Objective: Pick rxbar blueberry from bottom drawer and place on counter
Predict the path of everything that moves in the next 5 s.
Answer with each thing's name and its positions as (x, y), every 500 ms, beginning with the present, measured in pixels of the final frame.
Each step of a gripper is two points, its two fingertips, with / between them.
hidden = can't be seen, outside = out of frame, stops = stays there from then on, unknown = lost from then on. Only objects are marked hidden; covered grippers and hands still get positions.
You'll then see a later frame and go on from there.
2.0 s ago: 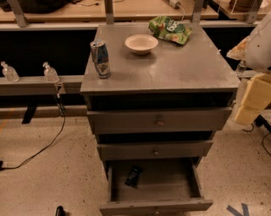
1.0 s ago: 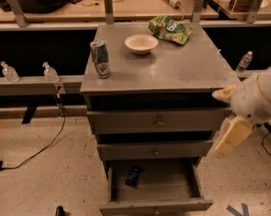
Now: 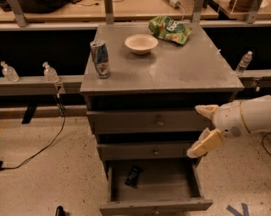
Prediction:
white gripper with yellow fingers: (196, 108)/(188, 155) (188, 113)/(180, 158) (174, 126)/(166, 169) (161, 139)/(151, 182) (157, 148)/(145, 186) (154, 148)/(144, 186) (146, 148)/(137, 185) (142, 155)/(136, 189) (140, 161)/(134, 191) (139, 166)/(132, 192) (139, 169)/(130, 193)

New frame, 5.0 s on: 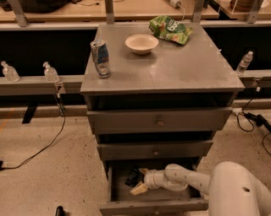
dark blue rxbar snack bar: (134, 176) (134, 176) (134, 176) (134, 176) (134, 176) (134, 176) (134, 176) (135, 174) (135, 173) (135, 173) (142, 176)
white gripper with yellow fingers: (139, 169)/(130, 193) (141, 165)/(130, 197) (140, 165)/(129, 195) (137, 165)/(127, 191) (135, 162)/(125, 186) (136, 162)/(126, 185) (136, 163)/(127, 184) (137, 164)/(128, 181) (136, 165)/(129, 178) (137, 165)/(129, 178) (143, 168)/(136, 181)

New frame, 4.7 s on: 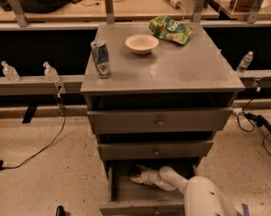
dark blue rxbar snack bar: (135, 173) (145, 178) (155, 182) (167, 189) (169, 192) (169, 190) (171, 184) (180, 187) (193, 177) (208, 159) (213, 148)
grey wooden drawer with knob: (155, 186) (155, 189) (156, 192) stops
white gripper with yellow fingers: (137, 165)/(130, 178) (147, 170)/(140, 183) (157, 174)/(150, 188) (168, 181)/(162, 194) (169, 189)/(166, 196) (170, 187)/(167, 194) (171, 181)/(170, 188) (180, 184)/(179, 191) (193, 173)/(192, 182) (208, 155)/(208, 164) (213, 143)/(214, 153)

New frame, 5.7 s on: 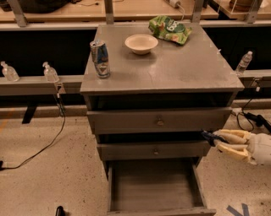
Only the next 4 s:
dark blue rxbar snack bar: (214, 138) (217, 111) (211, 86) (202, 75) (194, 66) (198, 57) (198, 53) (195, 57) (191, 61)
white gripper with yellow fingers: (214, 133)/(215, 143) (218, 104)/(219, 113) (214, 78)/(214, 86) (203, 67)/(203, 74) (196, 57)/(194, 64) (200, 47)/(197, 55) (201, 43)/(197, 51) (206, 38)/(193, 61) (210, 32)/(189, 72)

